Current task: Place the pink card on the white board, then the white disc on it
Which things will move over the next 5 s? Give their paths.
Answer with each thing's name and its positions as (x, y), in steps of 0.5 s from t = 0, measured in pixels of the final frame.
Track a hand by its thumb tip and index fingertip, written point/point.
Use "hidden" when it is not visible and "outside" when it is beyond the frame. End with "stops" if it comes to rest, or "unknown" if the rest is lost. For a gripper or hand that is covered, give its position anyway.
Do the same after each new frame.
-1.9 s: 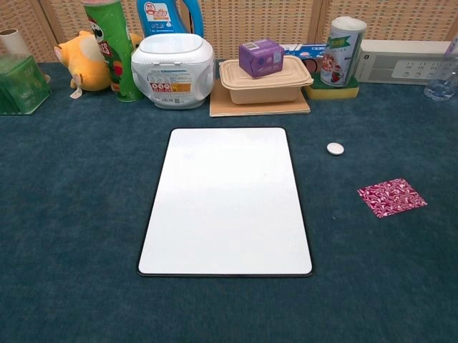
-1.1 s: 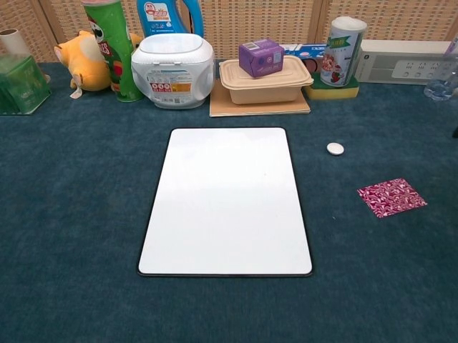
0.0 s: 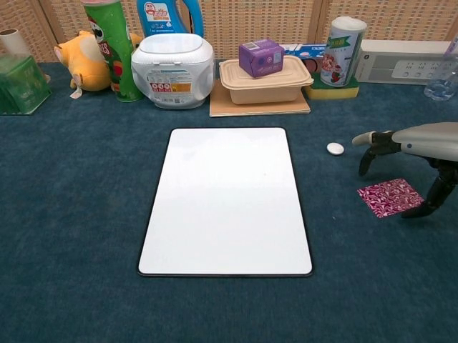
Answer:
pink patterned card: (392, 198) (392, 198) (392, 198) (391, 194) (323, 192) (250, 204) (231, 199) stops
five-fingered robot hand: (404, 215)/(361, 174) (404, 217)/(366, 179) (401, 214)/(373, 184) (400, 209)/(373, 182) (331, 208)/(306, 180) (253, 218)/(235, 191) (238, 207)/(213, 163) (286, 161)/(257, 104) (343, 147)/(327, 116) (343, 153)/(331, 130) (341, 155)/(332, 137)

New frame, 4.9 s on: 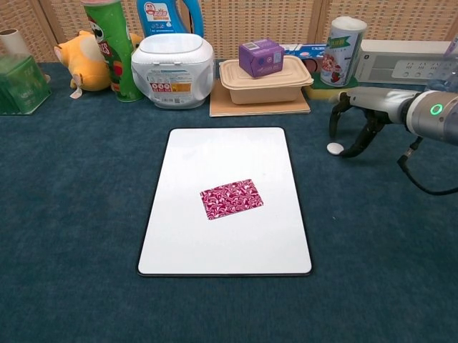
small white disc: (335, 149) (335, 149) (335, 149) (330, 147) (286, 166) (239, 186) (226, 189) stops
five-fingered robot hand: (341, 154)/(332, 136) (338, 156)/(331, 140) (337, 156)/(332, 141) (331, 155)/(326, 140) (287, 175)/(281, 158) (242, 195)/(234, 177) (228, 199)/(222, 180) (228, 199)/(222, 180) (230, 198)/(219, 176) (260, 181)/(235, 143) (301, 159)/(261, 103)

